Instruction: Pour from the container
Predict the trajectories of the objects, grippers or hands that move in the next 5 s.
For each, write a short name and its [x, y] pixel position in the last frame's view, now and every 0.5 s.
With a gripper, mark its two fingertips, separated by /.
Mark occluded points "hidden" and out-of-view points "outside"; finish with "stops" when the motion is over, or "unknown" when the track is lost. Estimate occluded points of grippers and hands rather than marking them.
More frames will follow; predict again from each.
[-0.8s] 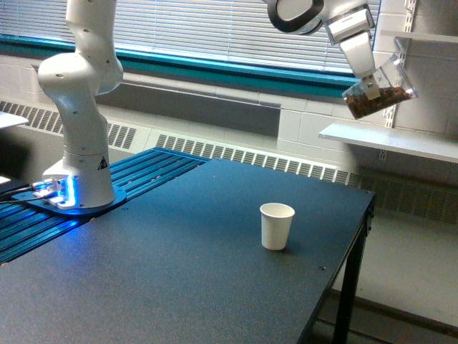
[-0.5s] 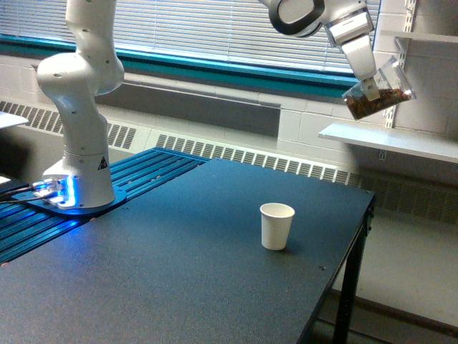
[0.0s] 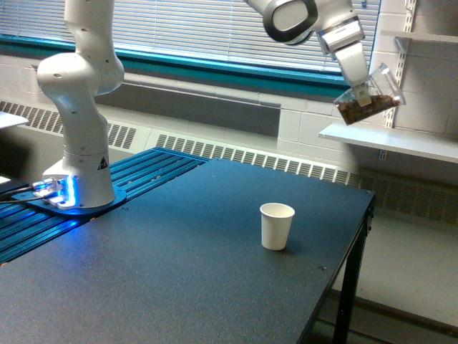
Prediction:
clear plastic container: [370, 97] [343, 111] [315, 124] [286, 137] [264, 149] [252, 160] [245, 171] [246, 177] [248, 181] stops
gripper: [365, 105]/[365, 104] [343, 116]/[343, 116] [311, 132]/[311, 131] [282, 145]/[282, 144] [261, 156]/[261, 155] [246, 166]/[246, 165] [242, 175]/[242, 174] [241, 184]/[241, 183] [245, 185]/[245, 185] stops

